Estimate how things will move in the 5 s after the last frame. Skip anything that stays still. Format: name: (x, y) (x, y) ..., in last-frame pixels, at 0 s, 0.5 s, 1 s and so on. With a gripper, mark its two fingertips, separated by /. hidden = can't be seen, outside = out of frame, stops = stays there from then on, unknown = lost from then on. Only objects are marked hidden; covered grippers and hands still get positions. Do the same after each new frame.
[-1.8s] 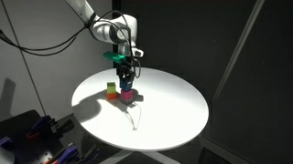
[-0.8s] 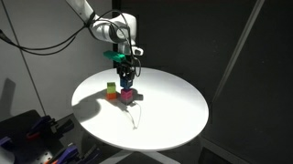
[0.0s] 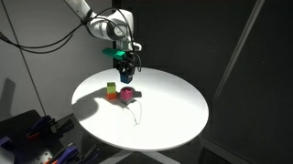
blue cube: (126, 78) (124, 78) (122, 77) (121, 76) (120, 78) (120, 81) (124, 82) (127, 84) (127, 86) stops
gripper: (128, 80)/(122, 78) (127, 80)/(120, 78) (124, 80)/(118, 77) (123, 79)/(116, 76) (122, 81)/(115, 78) (122, 83)/(115, 81) (126, 84)/(120, 81) (128, 85)/(122, 82) (128, 88)/(123, 85) (129, 88)/(122, 84) (131, 85)/(122, 81)

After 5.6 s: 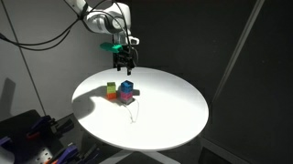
gripper: (129, 75)/(120, 71) (121, 74)/(110, 70) (118, 75)/(107, 71) (118, 75)/(107, 72) (114, 77)/(104, 74) (114, 80)/(105, 76) (114, 81)/(108, 77) (116, 83)/(111, 78) (117, 84)/(114, 79) (116, 84)/(114, 79) (115, 85)/(113, 79)

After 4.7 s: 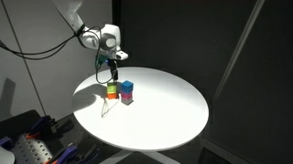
lime green cube: (111, 88) (111, 88) (111, 88) (111, 88) (111, 88) (111, 88) (111, 88) (111, 87) (111, 83) (111, 79) (114, 76)
gripper: (115, 84)/(113, 79) (115, 85)/(113, 79) (114, 85)/(113, 80) (114, 86)/(112, 81) (113, 89)/(111, 83) (112, 91)/(111, 86) (112, 90)/(111, 87) (111, 89)/(110, 86) (112, 84)/(110, 82) (112, 79)/(109, 77) (115, 76)/(111, 74)

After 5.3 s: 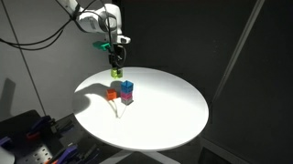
lime green cube: (117, 73) (120, 72) (121, 73) (121, 72) (123, 68) (126, 66) (127, 68) (128, 71) (129, 72) (130, 73) (129, 75)
gripper: (118, 74)/(115, 72) (122, 73)/(118, 71) (124, 73)/(119, 72) (123, 73)/(118, 72) (127, 69)/(121, 67) (130, 67)/(124, 66) (130, 68)/(124, 67) (131, 71)/(125, 70) (133, 72)/(127, 71) (133, 73)/(127, 72) (132, 75)/(126, 73)

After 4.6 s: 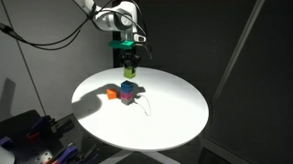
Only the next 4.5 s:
lime green cube: (130, 73) (128, 75) (128, 77) (128, 78) stops
gripper: (133, 73)/(127, 72) (132, 75)/(126, 74) (132, 77)/(125, 75) (131, 79)/(125, 77) (133, 78)/(123, 76) (134, 77)/(123, 74) (130, 69)/(120, 66) (123, 62)/(113, 60) (116, 57)/(105, 54) (112, 55)/(101, 51)

